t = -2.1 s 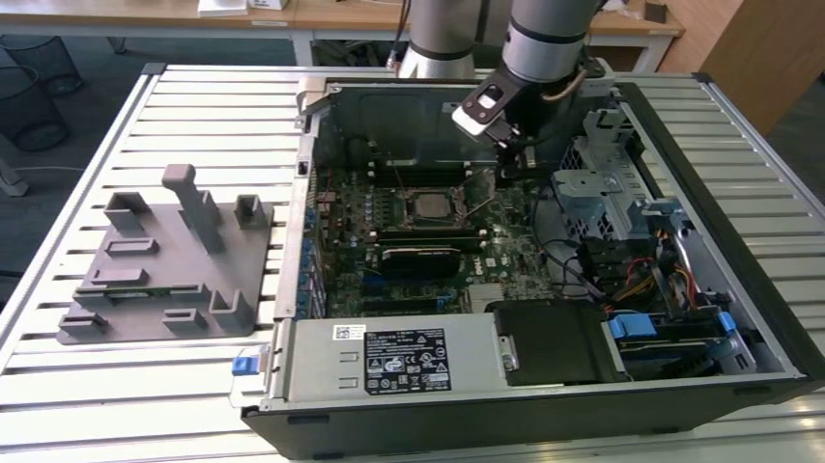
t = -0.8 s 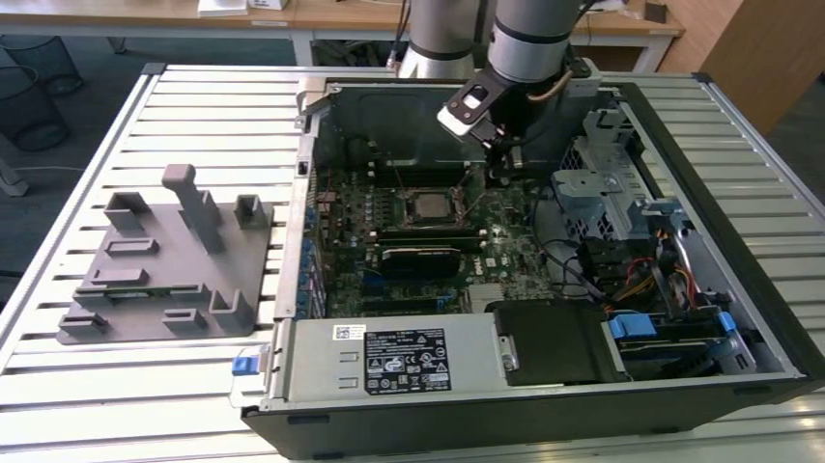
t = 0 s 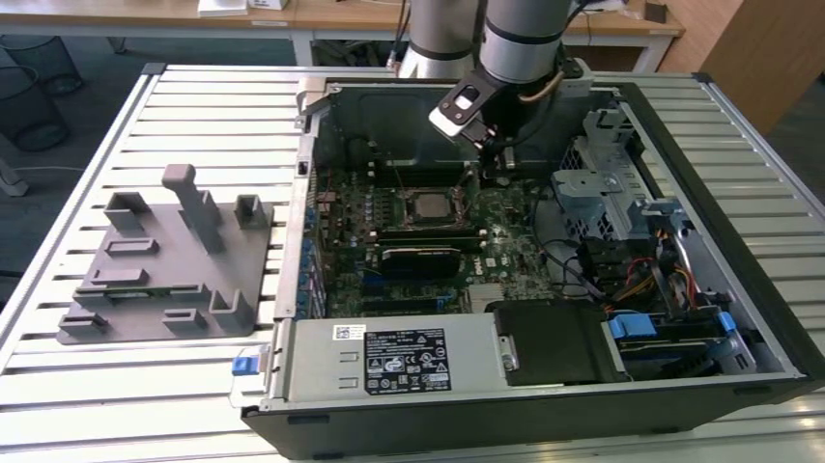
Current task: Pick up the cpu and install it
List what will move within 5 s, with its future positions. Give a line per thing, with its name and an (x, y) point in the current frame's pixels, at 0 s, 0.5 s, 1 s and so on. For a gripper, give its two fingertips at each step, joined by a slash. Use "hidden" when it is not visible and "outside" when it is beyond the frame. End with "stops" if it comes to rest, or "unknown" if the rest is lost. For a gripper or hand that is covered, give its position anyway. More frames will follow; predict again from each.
metal CPU socket load plate: (468, 189) (465, 188) (464, 188) (462, 187) (461, 186) (459, 186) (457, 186) (454, 185) (434, 203) stops
gripper: (482, 192)/(482, 192) (479, 193)/(478, 193) (476, 194)/(476, 194) (474, 195)/(474, 195) (472, 197)/(472, 196) (470, 198)/(470, 197) (468, 199)/(468, 198) (465, 199)/(465, 199) (462, 200)/(462, 200) (457, 202)/(457, 201) (452, 203)/(451, 202)

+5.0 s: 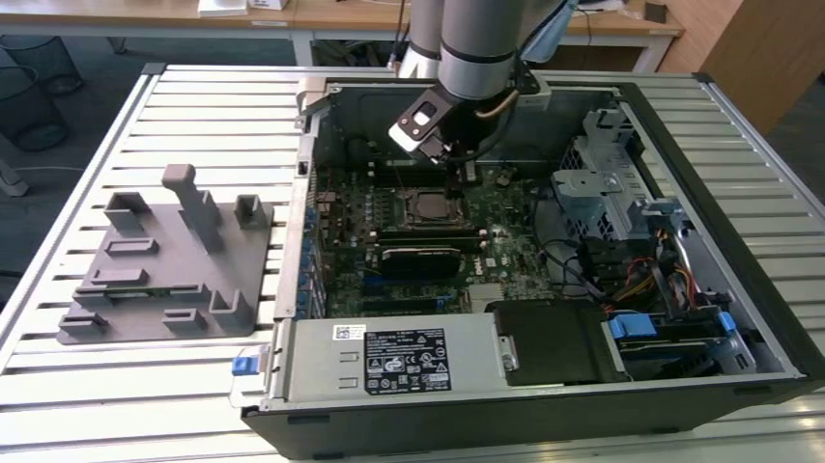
gripper: (452, 203)/(451, 202) (447, 203)/(447, 202) (444, 203)/(444, 202) (441, 203)/(441, 203) (438, 203)/(438, 203) (435, 204)/(435, 203) (432, 204)/(432, 203) (428, 204)/(428, 203) (421, 204)/(421, 204) (421, 200)/(421, 200) (422, 189)/(421, 189)

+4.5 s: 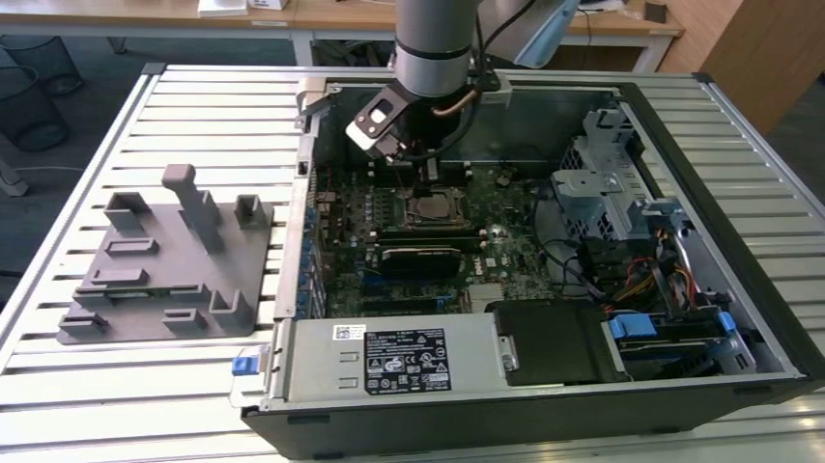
gripper: (421, 200)/(421, 200) (422, 189)/(421, 189) stops

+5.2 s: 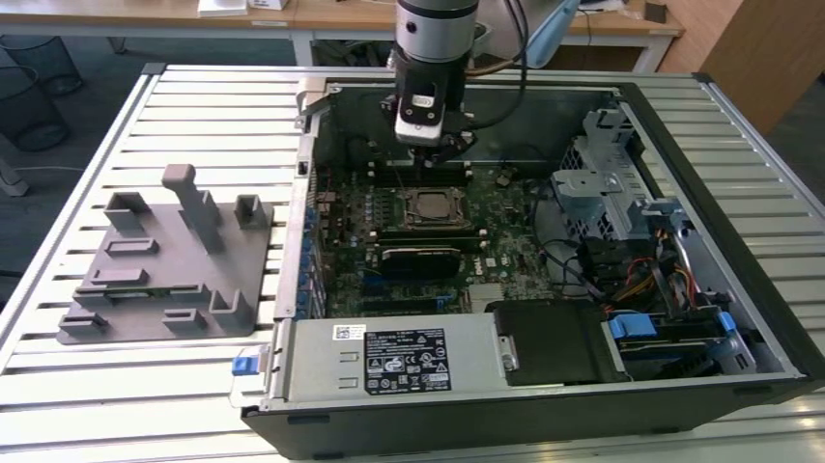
gripper: (421, 183)/(421, 183) (421, 183)/(421, 183) (421, 183)/(421, 183) (421, 183)/(420, 183) (421, 183)/(420, 183) (421, 183)/(420, 183) (421, 183)/(420, 183) (420, 184)/(420, 184) (420, 184)/(420, 184) (414, 184)/(413, 184) (401, 185)/(400, 185)

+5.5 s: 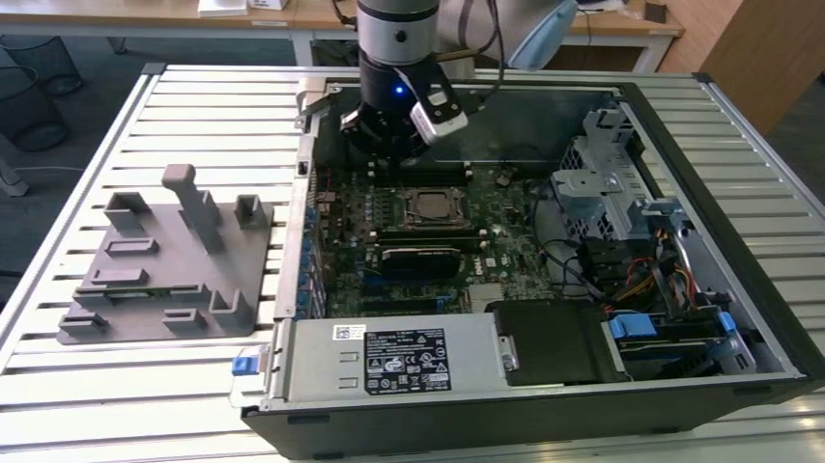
thin metal socket lever: (398, 180) (398, 180) (398, 180) (398, 180) (398, 180) (399, 179) (404, 179) (413, 180) (423, 181) stops
gripper: (393, 185)/(393, 185) (387, 183)/(386, 183) (385, 179)/(384, 179) (384, 176)/(383, 176) (384, 172)/(383, 172) (384, 172)/(384, 172) (390, 171)/(390, 172) (402, 171)/(401, 171) (414, 172)/(413, 172) stops

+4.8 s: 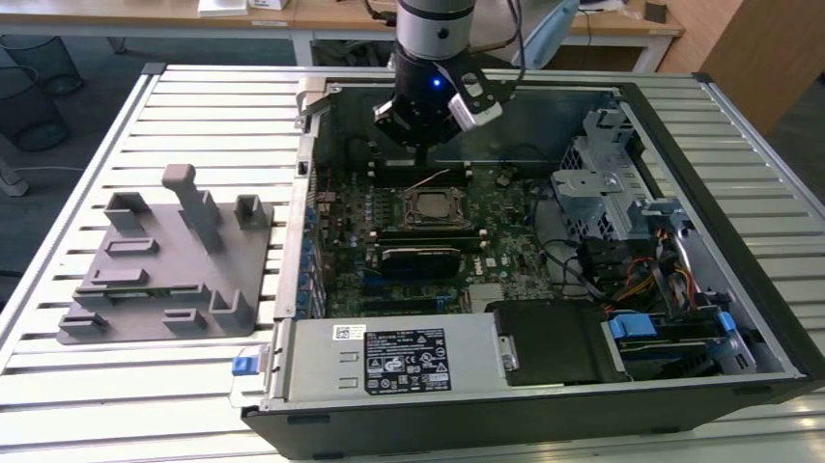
gripper: (418, 170)/(418, 170) (420, 172)/(419, 172) (422, 174)/(422, 174) (427, 175)/(427, 175) (432, 177)/(431, 177) (434, 178)/(434, 178) (436, 179)/(435, 179) (436, 180)/(436, 180) (438, 181)/(437, 181) stops

